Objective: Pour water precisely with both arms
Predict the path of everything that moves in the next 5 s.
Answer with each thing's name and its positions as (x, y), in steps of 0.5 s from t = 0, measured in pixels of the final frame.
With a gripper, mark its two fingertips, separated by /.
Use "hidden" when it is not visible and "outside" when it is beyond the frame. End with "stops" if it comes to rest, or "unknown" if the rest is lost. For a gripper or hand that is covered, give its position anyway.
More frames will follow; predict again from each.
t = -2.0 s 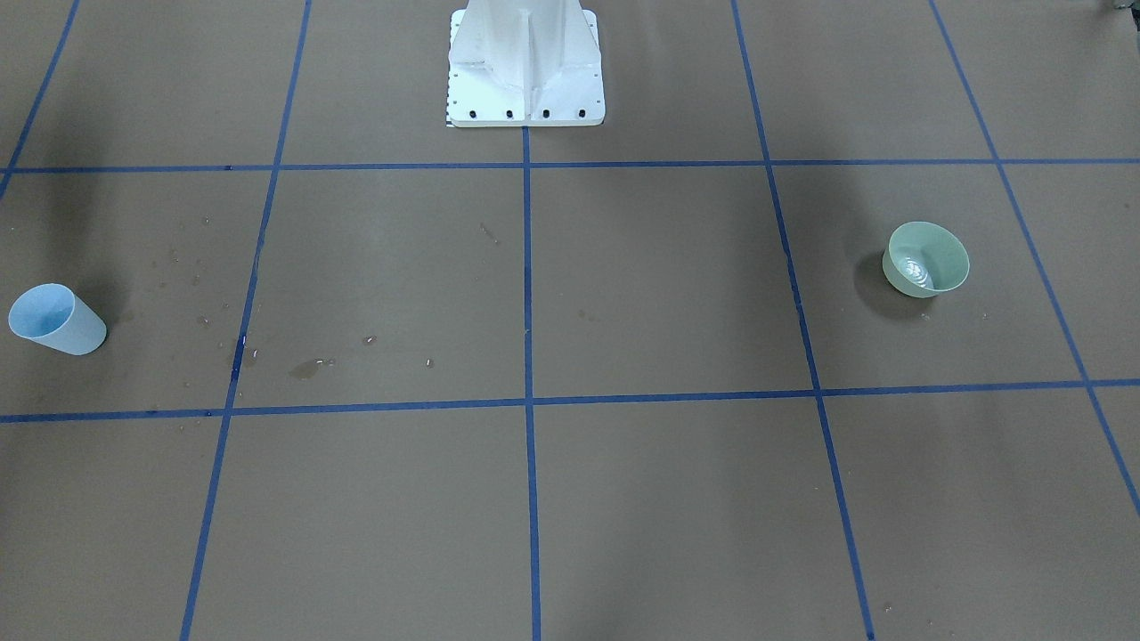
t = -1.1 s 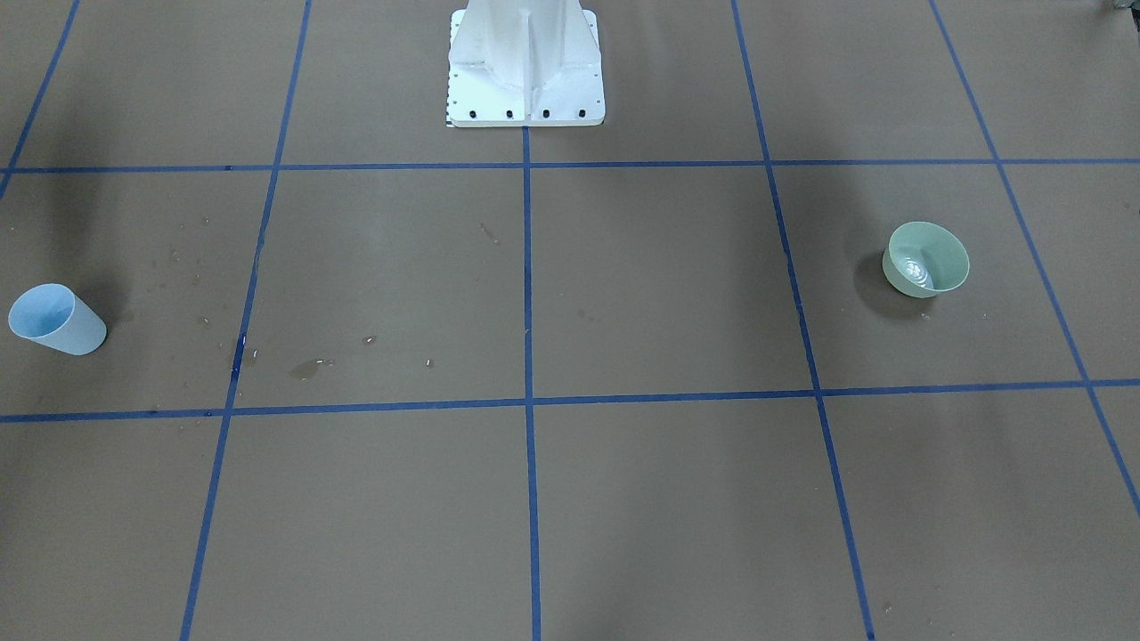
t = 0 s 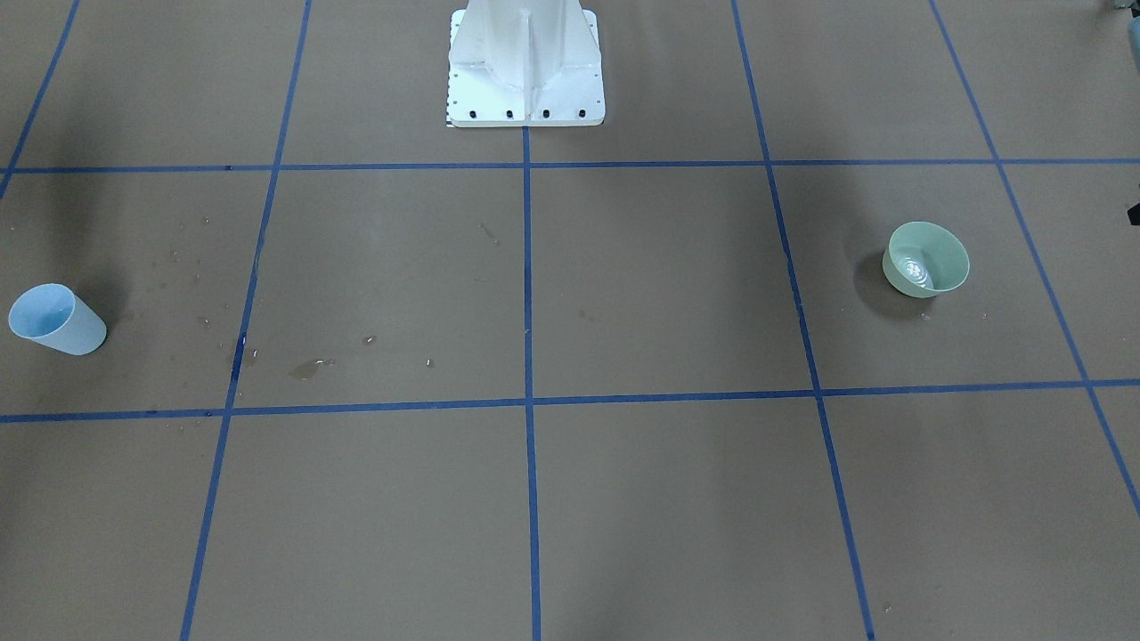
pale green bowl: (926, 260) (926, 260) (926, 260) (926, 260) (926, 261) (861, 261) (738, 261) (616, 260) (547, 259) (516, 259) (518, 260)
robot's left gripper: outside/(1130, 221) (1088, 252)/(1024, 248) (1017, 258)/(959, 252) (993, 271)/(939, 264) (974, 272)/(946, 269) (933, 266)/(931, 266) (841, 278)/(839, 278) (661, 263)/(659, 263) (560, 258)/(558, 258) stops

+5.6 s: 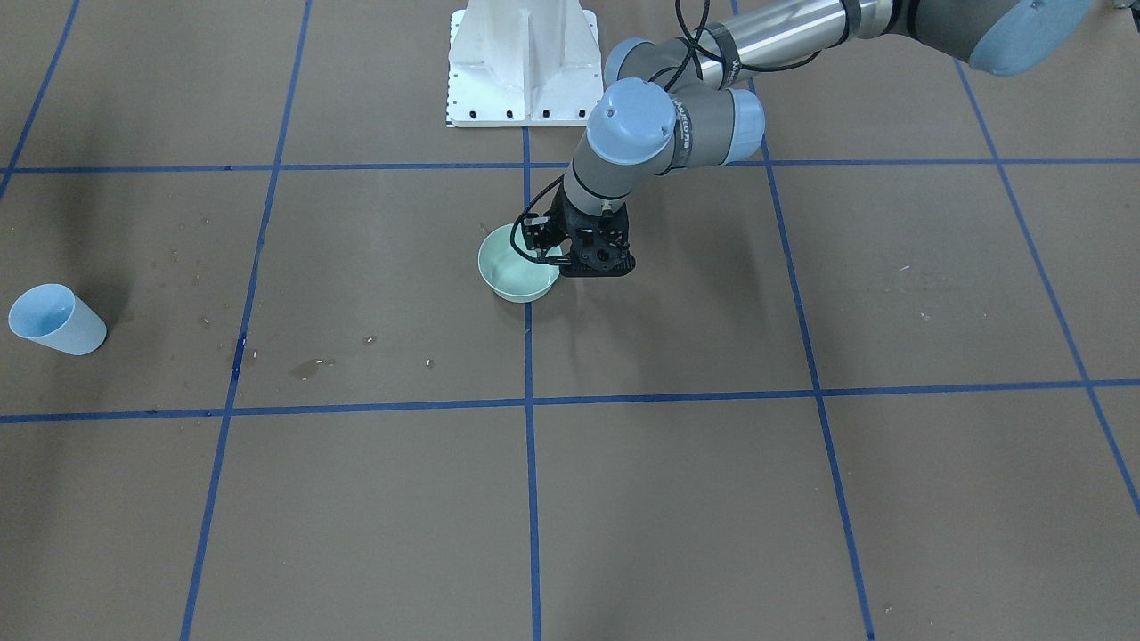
robot's left gripper: (567, 255)/(540, 255) (582, 249)/(522, 247) (585, 253)/(525, 251) (585, 254)/(525, 252) (586, 254)/(526, 253) (587, 255)/(527, 254) stops
robot's right gripper: outside (12, 238)/outside (53, 251)/outside (48, 260)/outside (47, 261)/outside (58, 267)/outside (69, 276)/(3, 309) (80, 285)/(15, 319) (89, 291)/(25, 325) (93, 298)/(29, 332) (92, 305)/(27, 339)

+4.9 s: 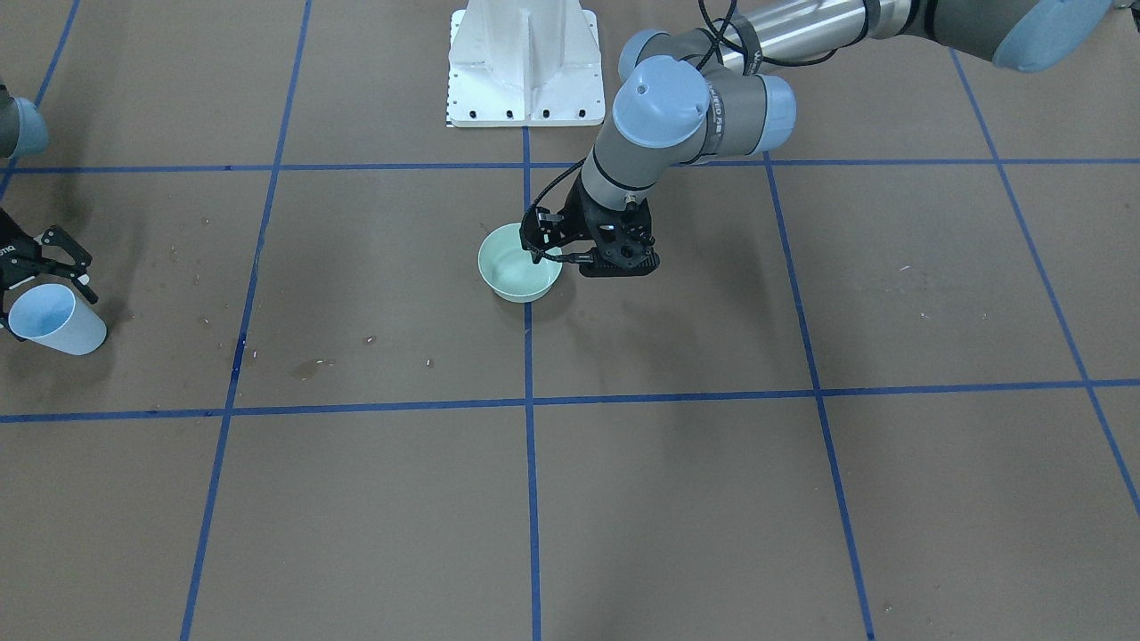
light blue cup: (57, 319) (60, 318) (63, 317) (84, 313) (170, 295) (255, 275) (342, 252) (428, 230) (474, 219) stops
robot's left gripper: (595, 257)/(535, 258) (596, 257)/(536, 258) (597, 258)/(537, 259) (599, 259)/(538, 260) (662, 280)/(600, 285) (816, 319)/(755, 319) (909, 346)/(849, 346) (924, 351)/(864, 351) stops
robot's right gripper: (92, 304)/(27, 337) (93, 307)/(27, 341) (93, 312)/(36, 342) (104, 313)/(55, 340) (160, 304)/(108, 332) (311, 263)/(264, 293) (447, 202)/(408, 227) (479, 210)/(444, 234) (488, 216)/(458, 239) stops

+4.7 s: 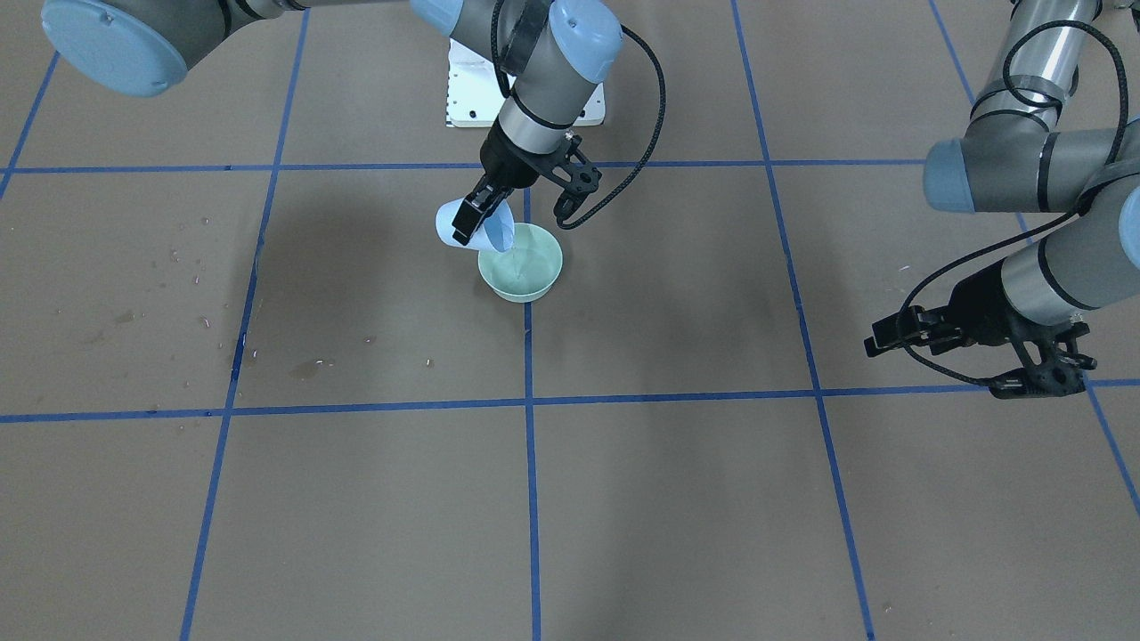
light blue cup: (476, 224) (474, 222) (470, 219) (464, 217) (460, 218) (456, 219) (416, 229) (320, 251) (213, 268) (106, 285) (59, 296)
robot's left gripper: (927, 349)/(868, 349) (928, 347)/(869, 347) (929, 345)/(871, 345) (929, 343)/(870, 343) (927, 340)/(869, 340) (926, 339)/(868, 339) (924, 338)/(865, 337) (921, 335)/(863, 334) (919, 332)/(860, 330) (916, 327)/(856, 326) (913, 321)/(854, 320)
robot's right gripper: (482, 215)/(460, 240) (479, 215)/(462, 240) (472, 211)/(459, 237) (466, 208)/(456, 235) (468, 204)/(460, 231) (478, 205)/(466, 229) (432, 213)/(402, 239) (327, 248)/(281, 277) (187, 266)/(137, 296) (128, 277)/(80, 307) (86, 294)/(38, 324)

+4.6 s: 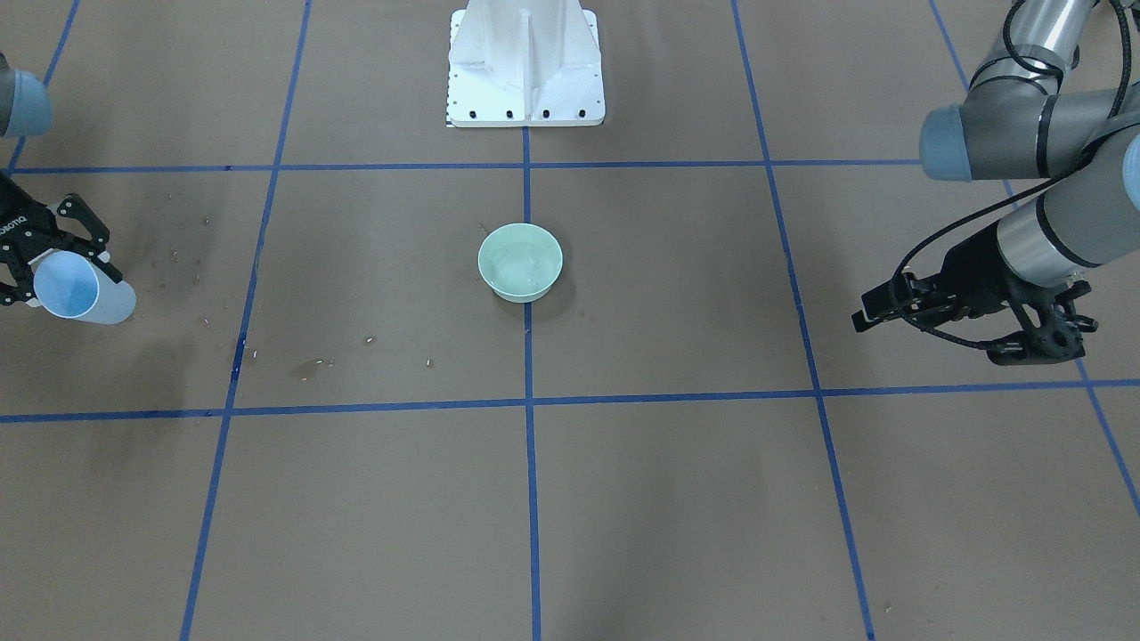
light blue cup: (84, 288) (53, 297) (50, 300) (63, 299) stops
robot's left gripper: (915, 325)/(856, 324) (913, 321)/(854, 320) (912, 319)/(853, 318) (911, 319)/(852, 318) (912, 319)/(853, 319) (912, 319)/(853, 319) (912, 319)/(853, 319) (912, 319)/(853, 319) (911, 319)/(852, 319) (819, 290)/(759, 293) (662, 261)/(601, 260)
robot's right gripper: (119, 281)/(71, 312) (81, 294)/(32, 324) (77, 295)/(27, 325) (95, 292)/(49, 322) (100, 290)/(52, 322) (102, 283)/(41, 324) (98, 276)/(36, 316) (78, 246)/(15, 284) (32, 225)/outside outside outside

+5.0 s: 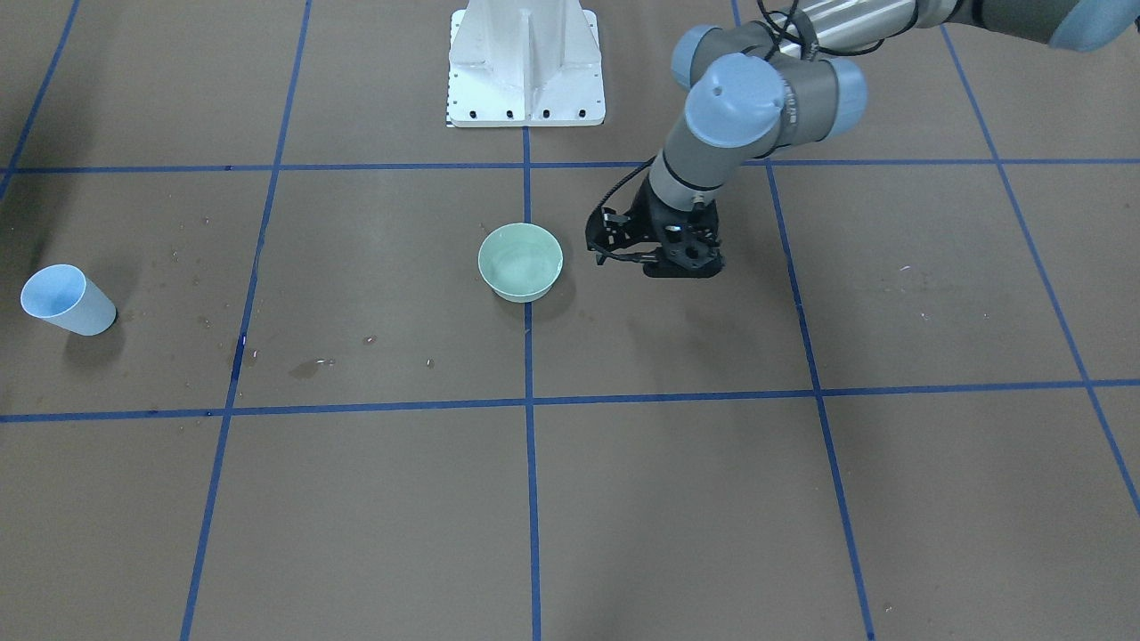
pale green bowl: (520, 262) (520, 262) (521, 261) (522, 260) (645, 259) (777, 259) (896, 259) (934, 264) (943, 272) stops
robot's left gripper: (658, 261)/(597, 260) (605, 256)/(545, 254) (586, 257)/(531, 257) (560, 260)/(553, 260) (599, 265)/(597, 265) (782, 268)/(781, 268) (941, 266)/(939, 265) (978, 270)/(976, 270) (977, 275)/(972, 274) (1014, 279)/(965, 268) outside/(1096, 266)

